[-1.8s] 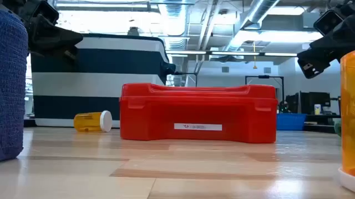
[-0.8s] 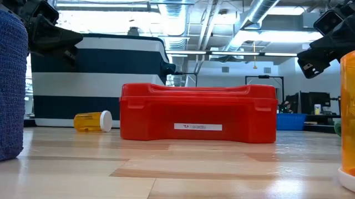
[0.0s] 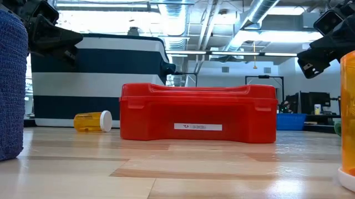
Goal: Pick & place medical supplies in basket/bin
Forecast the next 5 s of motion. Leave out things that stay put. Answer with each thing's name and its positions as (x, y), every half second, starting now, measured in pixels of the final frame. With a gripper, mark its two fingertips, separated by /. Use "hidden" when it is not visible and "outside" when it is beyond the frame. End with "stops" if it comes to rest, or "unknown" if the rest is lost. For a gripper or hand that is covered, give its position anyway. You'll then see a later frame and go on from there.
robot's left gripper: (83, 38)/(83, 38) (86, 41)/(86, 41) (86, 41)/(86, 41) (89, 43)/(89, 43) (89, 41)/(89, 41) stops
robot's right gripper: (308, 48)/(297, 57) (308, 48)/(297, 57) (308, 48)/(297, 57) (308, 48)/(297, 57) (308, 49)/(297, 57) (313, 46)/(300, 57) (314, 60)/(303, 74) (326, 59)/(311, 75) (309, 34)/(294, 50) (300, 28)/(290, 48) (300, 27)/(290, 47)

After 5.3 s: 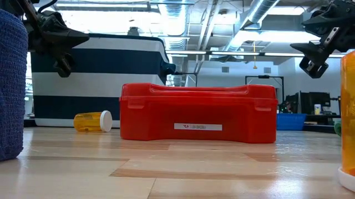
robot's left gripper: (89, 39)/(89, 39) (90, 39)/(90, 39) (88, 35)/(88, 34) (81, 14)/outside (81, 15)/outside (81, 15)/outside (80, 14)/outside (80, 14)/outside (79, 7)/outside stops
robot's right gripper: (300, 27)/(290, 47) (298, 30)/(289, 49) (324, 1)/(314, 26) outside outside outside outside outside outside outside outside

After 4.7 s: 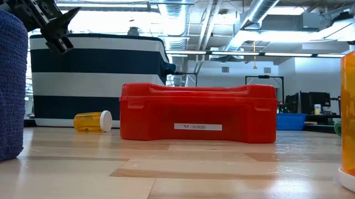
large orange pill bottle with white cap: (351, 121) (351, 121) (330, 120) (317, 119) stops
white printed pouch with strap: hidden (353, 23) (326, 27) (302, 25) (282, 16) (263, 7) (239, 3) (209, 2) (179, 3) (152, 6) (130, 18)
robot's left gripper: (79, 7)/outside (79, 7)/outside (79, 7)/outside (80, 8)/outside (81, 9)/outside (83, 10)/outside (84, 11)/outside stops

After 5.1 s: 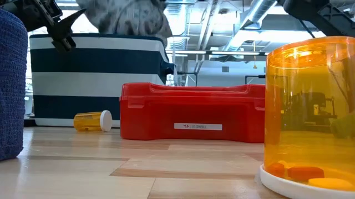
white printed pouch with strap: (126, 21) (123, 48) (119, 75) stops
robot's right gripper: outside (133, 2)/(137, 6) outside (169, 21)/(177, 27) (177, 51)/(183, 54) (173, 56)/(180, 61) (168, 68)/(175, 72) (168, 73)/(171, 75) (171, 67)/(171, 67) (173, 31)/(173, 31) (158, 5)/(158, 5)

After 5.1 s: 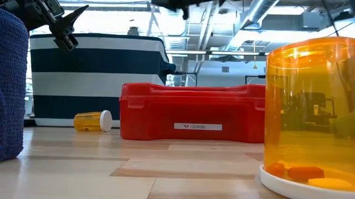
robot's left gripper: (88, 6)/outside (88, 5)/outside (87, 4)/outside (85, 2)/outside outside outside outside (86, 0)/outside outside outside outside
robot's right gripper: (152, 4)/(152, 4) (133, 23)/(133, 23) (134, 24)/(134, 24) (133, 24)/(135, 26) (139, 6)/(145, 16) (136, 5)/(141, 17) outside outside outside outside (353, 7)/(339, 22)

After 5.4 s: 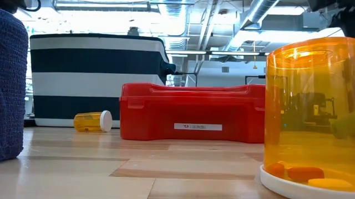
green bandage roll: (344, 127) (344, 127) (344, 127) (344, 127) (344, 127) (344, 122) (328, 85) (278, 2) hidden hidden hidden
robot's right gripper: outside outside outside/(353, 94) outside/(352, 113) outside/(353, 120) outside outside/(354, 88) outside outside outside outside

